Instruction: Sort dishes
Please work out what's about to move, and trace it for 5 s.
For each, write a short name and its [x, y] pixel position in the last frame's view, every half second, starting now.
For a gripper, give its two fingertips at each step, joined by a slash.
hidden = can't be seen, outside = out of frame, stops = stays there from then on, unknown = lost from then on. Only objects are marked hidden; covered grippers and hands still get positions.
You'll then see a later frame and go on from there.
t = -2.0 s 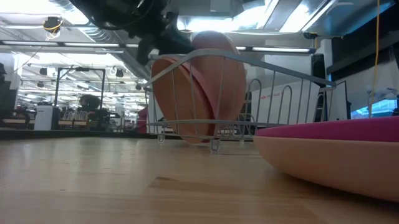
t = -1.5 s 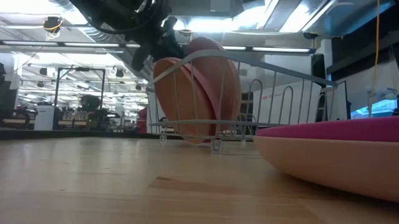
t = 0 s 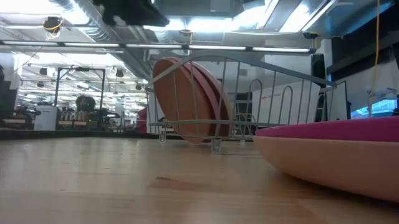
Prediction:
magenta plate: [374, 147] [374, 147] [374, 147] [374, 148] [374, 149] [373, 151] [372, 151] [372, 151] [375, 151] [378, 145] [365, 129]
peach shallow bowl: [373, 164] [373, 164] [373, 164] [373, 164] [373, 164] [373, 164] [372, 164] [372, 164] [375, 164] [377, 158] [364, 143]
robot's left gripper: [170, 25]/[167, 28] outside outside outside outside stops
robot's right gripper: outside outside [322, 3]/[316, 23] outside outside outside outside outside outside outside outside

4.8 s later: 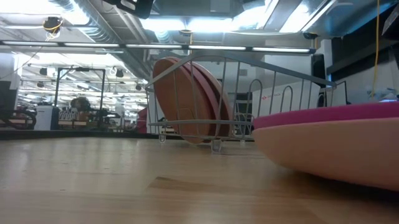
magenta plate: [374, 137] [352, 117] [328, 98] [316, 88] [304, 76] [276, 62] [234, 54] [216, 48] [221, 33] [215, 13] [217, 4]
peach shallow bowl: [373, 151] [350, 131] [326, 112] [317, 143] [317, 168] [299, 167] [255, 164] [224, 162] stops
robot's left gripper: outside outside outside [155, 31]/[123, 26] [174, 19]/[147, 16] [127, 55]/[85, 54] [90, 76]/[78, 76] [85, 44]/[83, 44] [81, 20]/[80, 20] outside outside
robot's right gripper: outside outside [304, 65]/[304, 65] [265, 50]/[265, 50] [237, 14]/[237, 14] outside outside outside outside outside outside

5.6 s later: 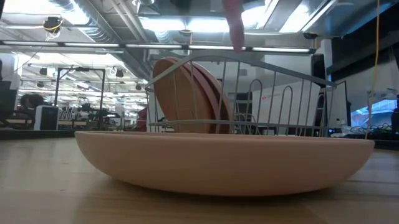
magenta plate: [233, 11] [215, 45] [211, 51] [220, 51] [223, 66] [223, 72] [222, 73] [222, 74] [225, 76] stops
robot's left gripper: outside [209, 2]/[209, 2] [203, 14]/[203, 14] [217, 11]/[217, 11] [220, 30]/[220, 30] [221, 33]/[221, 33] [221, 35]/[221, 35] [221, 35]/[221, 35] [225, 38]/[225, 38] stops

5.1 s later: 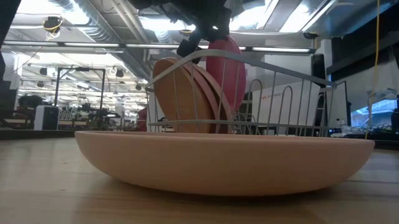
magenta plate: [226, 76] [227, 76] [225, 77] [227, 77] [228, 77] [232, 78] [233, 78] [235, 76] [234, 77] [228, 80] [223, 84]
robot's left gripper: [226, 37]/[226, 37] [229, 37]/[229, 36] [228, 39]/[229, 39] [229, 38]/[230, 37] [230, 39]/[230, 39] [233, 39]/[234, 37] [236, 40]/[240, 34] [234, 39]/[237, 33] [226, 42]/[230, 37] [221, 35]/[225, 30] [213, 49]/[218, 44]
robot's right gripper: outside [286, 14]/[291, 18] [257, 52]/[264, 53] [275, 21]/[282, 21] [277, 14]/[283, 15] [276, 14]/[281, 15] [275, 15]/[280, 16] stops

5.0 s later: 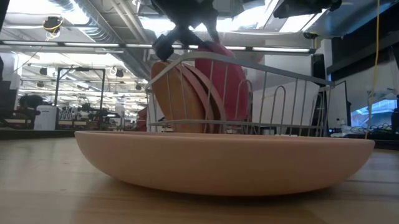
magenta plate: [223, 84] [221, 88] [209, 93] [206, 96] [205, 98] [203, 103] [203, 106] stops
peach plate: [199, 102] [196, 103] [185, 105] stops
orange plate: [178, 103] [176, 103] [166, 105] stops
dusty pink plate: [187, 101] [186, 102] [175, 104] stops
robot's left gripper: [213, 49]/[218, 44] [213, 52]/[218, 48] [206, 60]/[211, 57] [200, 69]/[205, 66] [201, 71]/[207, 68] [200, 78]/[213, 71] [189, 50]/[200, 41] outside outside [133, 38]/outside [135, 47]/[125, 6]
robot's right gripper: [274, 15]/[278, 16] [274, 16]/[279, 17] [272, 18]/[276, 19] [269, 54]/[271, 54] [272, 65]/[269, 66] [270, 82]/[268, 82] [270, 83]/[268, 82] [262, 56]/[260, 57] outside/[282, 5] outside/[287, 5] [375, 71]/[340, 80]

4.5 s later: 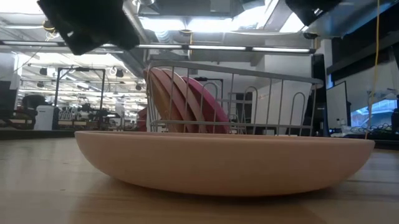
peach shallow bowl: [224, 162] [224, 162] [224, 162] [224, 162] [224, 162] [204, 157] [185, 129] [197, 85] [186, 48] [174, 11] [148, 1]
robot's left gripper: [133, 38]/outside [135, 47]/[125, 6] [166, 36]/outside [131, 76]/[86, 52] [98, 108]/[42, 102] [86, 174]/[51, 182] [159, 133]/[158, 133] [241, 41]/[241, 41] outside outside outside
robot's right gripper: outside/[287, 5] [375, 71]/[340, 80] [370, 127]/[335, 123] [369, 125]/[334, 122] [365, 123]/[331, 120] [354, 92]/[321, 94] [293, 1]/[277, 12] outside outside outside outside

